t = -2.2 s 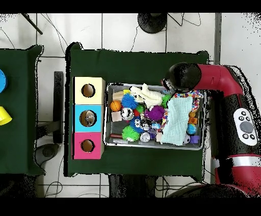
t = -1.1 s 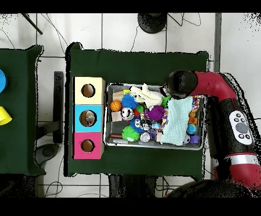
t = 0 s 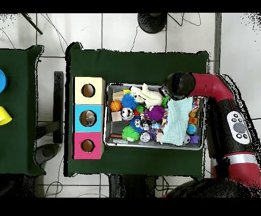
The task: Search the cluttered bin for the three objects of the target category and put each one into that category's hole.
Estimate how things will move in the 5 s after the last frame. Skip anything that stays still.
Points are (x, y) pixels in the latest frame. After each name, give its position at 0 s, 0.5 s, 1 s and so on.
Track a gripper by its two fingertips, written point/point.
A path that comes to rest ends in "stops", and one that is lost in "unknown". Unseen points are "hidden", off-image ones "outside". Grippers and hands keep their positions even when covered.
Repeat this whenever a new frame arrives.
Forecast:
gripper: (164, 90)/(170, 86) (164, 90)/(170, 86) (164, 90)/(170, 86) (164, 91)/(170, 86) (165, 91)/(171, 86) (169, 94)/(175, 89) (172, 99)/(178, 94) (171, 99)/(177, 94) (171, 99)/(177, 94) stops

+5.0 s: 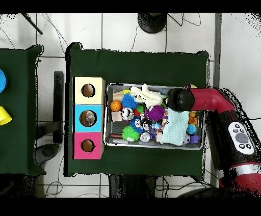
small clear plastic bottle: (166, 92) (165, 92) (164, 92) (163, 92) (162, 92) (159, 92) (156, 92) (154, 91) (152, 91) (151, 90) (150, 90)
cream cloth: (147, 96) (147, 96) (147, 96) (146, 97) (145, 97) (143, 98) (142, 98) (142, 98) (140, 98) (139, 98) (138, 98)
blue spiky ball: (129, 101) (129, 101) (129, 101) (128, 101) (127, 102) (125, 104) stops
silver can: (127, 114) (127, 114) (127, 114) (127, 114) (127, 116) (128, 120) stops
gripper: (169, 99)/(175, 94) (169, 99)/(174, 93) (168, 98)/(173, 93) (166, 98)/(172, 93) (164, 97)/(170, 93) (160, 97)/(166, 93) (158, 97)/(164, 92) (155, 97)/(161, 92) (152, 96)/(158, 91) (146, 95)/(152, 90) (145, 92)/(151, 86)

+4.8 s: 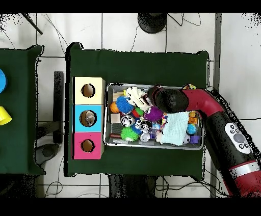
gripper: (144, 94)/(149, 89) (148, 91)/(154, 85) (147, 88)/(153, 81) (141, 89)/(146, 81) (144, 90)/(144, 82) (143, 88)/(141, 79) (145, 81)/(144, 73) (148, 77)/(148, 69) (150, 78)/(150, 69) (154, 79)/(154, 70) (156, 79)/(156, 71)

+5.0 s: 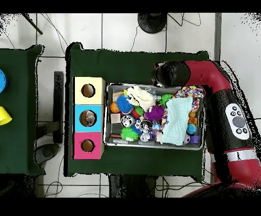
gripper: (156, 79)/(156, 71) (153, 82)/(153, 74) (154, 85)/(154, 77) (154, 86)/(155, 78) (153, 88)/(153, 80) (153, 88)/(153, 81) (151, 89)/(152, 81) (148, 91)/(148, 83) (148, 88)/(148, 86) (149, 86)/(149, 85) (147, 90)/(147, 88)

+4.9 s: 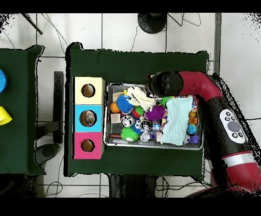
gripper: (148, 88)/(148, 86) (140, 98)/(140, 96) (120, 104)/(120, 102) (97, 110)/(98, 107) (93, 116)/(93, 114) (88, 120)/(89, 118) (82, 122)/(82, 120) (81, 117)/(81, 115) (80, 116)/(81, 114) (81, 119)/(82, 111) (83, 118)/(85, 110)

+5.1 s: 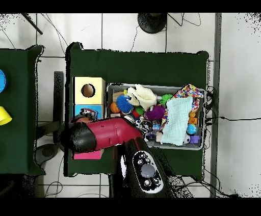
gripper: (85, 118)/(87, 110) (101, 118)/(104, 109) (131, 110)/(136, 103) (157, 111)/(162, 104) (165, 111)/(170, 104) (158, 112)/(163, 105) (161, 116)/(165, 109) (163, 124)/(166, 116) (158, 129)/(161, 121) (153, 131)/(155, 124) (150, 133)/(152, 126)

